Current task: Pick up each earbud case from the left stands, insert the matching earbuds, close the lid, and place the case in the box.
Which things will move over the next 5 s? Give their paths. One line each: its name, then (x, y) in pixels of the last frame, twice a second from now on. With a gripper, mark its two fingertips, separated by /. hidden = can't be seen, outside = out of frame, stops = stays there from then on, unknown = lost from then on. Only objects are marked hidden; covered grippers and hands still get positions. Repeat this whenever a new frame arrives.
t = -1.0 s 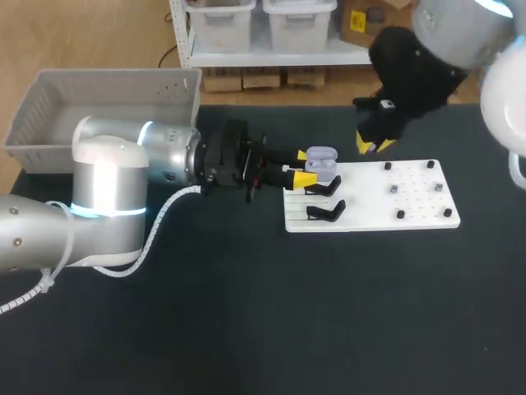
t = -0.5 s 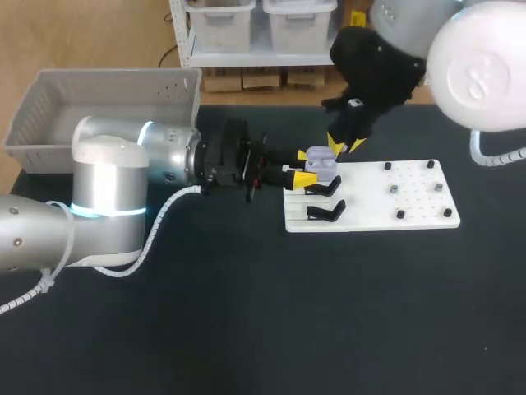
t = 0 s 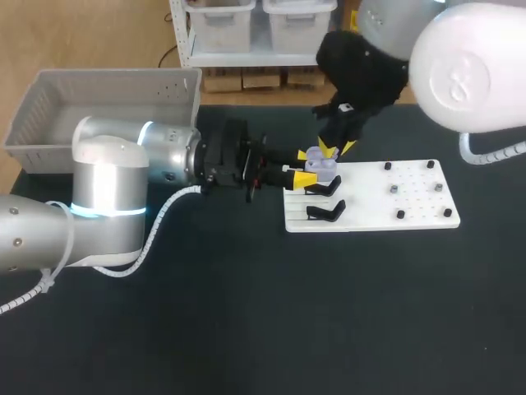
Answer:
purple earbud: (334, 154) (326, 155) (317, 157) (317, 158) (318, 159) (317, 160) stops
robot's right gripper: (328, 155)/(336, 152) (320, 156)/(328, 153) (311, 159)/(318, 156) (312, 159)/(320, 157) (313, 160)/(321, 157) (312, 162)/(319, 159) (300, 158)/(331, 149) (317, 174)/(361, 163) (320, 173)/(363, 164) (321, 169)/(365, 161) (318, 165)/(362, 158)

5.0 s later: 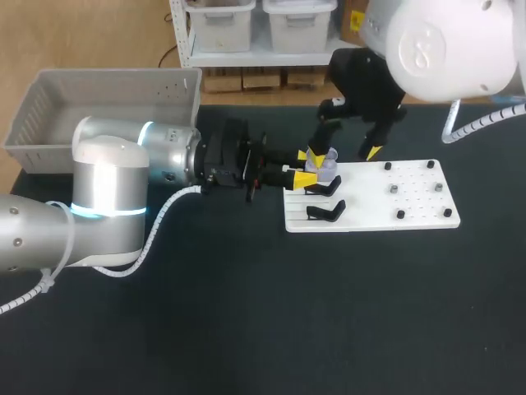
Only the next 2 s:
robot's right gripper: (318, 165)/(362, 158) (323, 127)/(372, 129) (329, 140)/(377, 143) (325, 150)/(373, 151) (327, 131)/(374, 129)

